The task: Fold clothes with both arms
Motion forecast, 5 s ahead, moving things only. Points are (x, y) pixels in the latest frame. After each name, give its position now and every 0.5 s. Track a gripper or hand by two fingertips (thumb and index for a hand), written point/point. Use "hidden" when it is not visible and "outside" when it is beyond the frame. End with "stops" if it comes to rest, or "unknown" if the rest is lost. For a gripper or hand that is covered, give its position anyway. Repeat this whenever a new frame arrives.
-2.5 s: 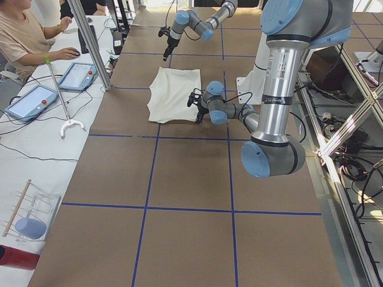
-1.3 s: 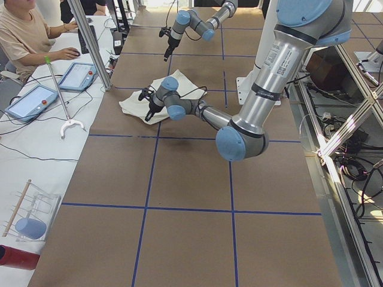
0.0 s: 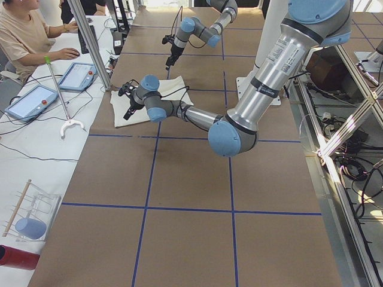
cream folded shirt: (153, 102) (153, 102) (153, 102) (153, 102) (155, 101) (160, 96) (166, 91) (170, 88) (173, 86) stops
hand on the right: (75, 29)/(80, 27) (75, 29)/(80, 27) (75, 29)/(80, 27) (55, 25)/(56, 25) (29, 22)/(26, 25) (42, 31)/(42, 34) (55, 40)/(58, 43) (58, 42)/(62, 45) stops
robot's left gripper: (126, 119)/(134, 108) (131, 122)/(139, 111) (131, 123)/(140, 112) (132, 123)/(140, 113) (132, 123)/(140, 113) (132, 123)/(140, 112) (132, 122)/(140, 111) (138, 116)/(145, 105) (169, 101)/(173, 88) (203, 98)/(202, 85) (214, 98)/(211, 90)
robot's right gripper: (167, 69)/(173, 65) (166, 80)/(170, 76) (168, 82)/(172, 78) (170, 82)/(173, 79) (172, 81)/(172, 81) (173, 78)/(173, 78) (192, 70)/(192, 70) (202, 64)/(203, 62) (205, 59)/(207, 56) (203, 55)/(205, 53) (203, 55)/(205, 52)

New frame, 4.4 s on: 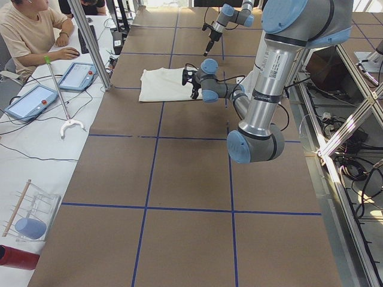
robot's left gripper: (197, 97)/(197, 84) (213, 98)/(210, 90) (214, 98)/(211, 91) (214, 99)/(211, 92) (214, 98)/(212, 92) (214, 97)/(213, 93) (214, 95)/(214, 95) (212, 95)/(212, 95) stops
robot's right gripper: (204, 56)/(206, 53) (203, 55)/(205, 52) (203, 55)/(205, 52) (203, 55)/(205, 52) (203, 55)/(205, 52) (202, 56)/(205, 53) (202, 57)/(204, 54) (197, 63)/(200, 60) (196, 67)/(199, 64) (197, 69)/(200, 66) (200, 71)/(202, 68)

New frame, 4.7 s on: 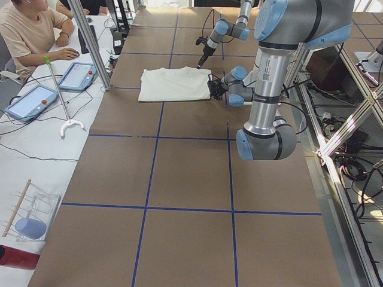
cream folded shirt: (176, 84) (176, 84) (176, 84) (177, 83) (183, 81) (189, 81) (191, 82) (187, 83) (183, 83) stops
hand on the right: (58, 43)/(62, 46) (58, 43)/(62, 46) (58, 43)/(62, 46) (58, 43)/(62, 46) (58, 43)/(62, 46) (52, 27)/(53, 27) (45, 8)/(41, 4) stops
robot's left gripper: (210, 96)/(210, 96) (210, 95)/(210, 95) (210, 95)/(210, 95) (211, 94)/(210, 94) (217, 77)/(217, 77) (222, 67)/(222, 67) (200, 70)/(200, 69) (183, 72)/(183, 72) (170, 79)/(170, 79) (167, 86)/(167, 86) (169, 91)/(171, 85)
robot's right gripper: (198, 69)/(201, 66) (201, 71)/(203, 68) (202, 71)/(203, 70) (202, 70)/(202, 70) (210, 59)/(210, 59) (214, 53)/(214, 53) (198, 57)/(198, 57) (183, 61)/(183, 61) (173, 68)/(173, 68) (171, 70)/(171, 70) (168, 70)/(171, 67)

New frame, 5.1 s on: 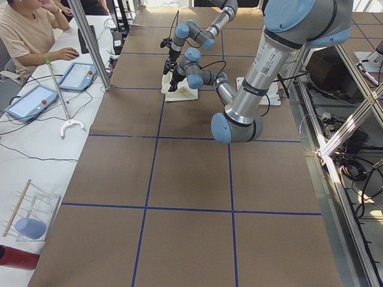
hand on the right: (43, 7)/(39, 4) (55, 29)/(59, 29) (61, 39)/(68, 40) (62, 40)/(70, 41) (63, 41)/(70, 42) (63, 41)/(70, 42) (63, 42)/(69, 42) (61, 39)/(66, 39) (50, 26)/(51, 24) (40, 12)/(36, 8) (38, 11)/(34, 7)
robot's left gripper: (171, 91)/(172, 84) (173, 91)/(177, 79) (174, 91)/(177, 80) (174, 91)/(177, 80) (177, 93)/(181, 81) (190, 96)/(195, 84) (193, 92)/(198, 81) (199, 88)/(205, 77) (207, 88)/(213, 76) (202, 86)/(206, 72) (203, 85)/(203, 72)
robot's right gripper: (168, 70)/(171, 66) (172, 71)/(177, 65) (175, 76)/(179, 69) (165, 67)/(168, 60) (161, 60)/(164, 54) (162, 59)/(165, 53) (162, 58)/(165, 52) stops

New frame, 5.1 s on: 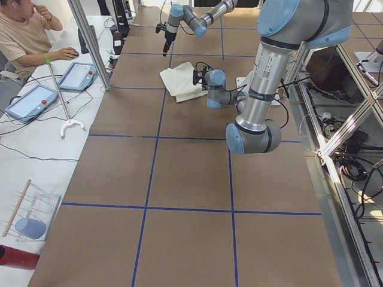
hand on the right: (38, 11)/(34, 7) (45, 25)/(44, 23) (52, 38)/(54, 40) (56, 45)/(59, 48) (55, 46)/(59, 49) (55, 47)/(59, 50) (54, 48)/(59, 51) (54, 48)/(58, 51) (49, 38)/(51, 39) (41, 22)/(40, 22) (33, 6)/(29, 4)
robot's left gripper: (203, 86)/(204, 72) (205, 89)/(204, 75) (205, 90)/(204, 77) (205, 91)/(205, 78) (206, 88)/(206, 75) (204, 81)/(206, 68) (187, 90)/(194, 80) (167, 121)/(177, 110) (162, 164)/(171, 148) (173, 200)/(180, 180) (177, 207)/(184, 186)
robot's right gripper: (165, 56)/(168, 51) (165, 56)/(168, 50) (165, 56)/(168, 50) (165, 56)/(168, 50) (165, 56)/(168, 50) (166, 49)/(168, 43) (173, 23)/(173, 17) (188, 4)/outside outside stops

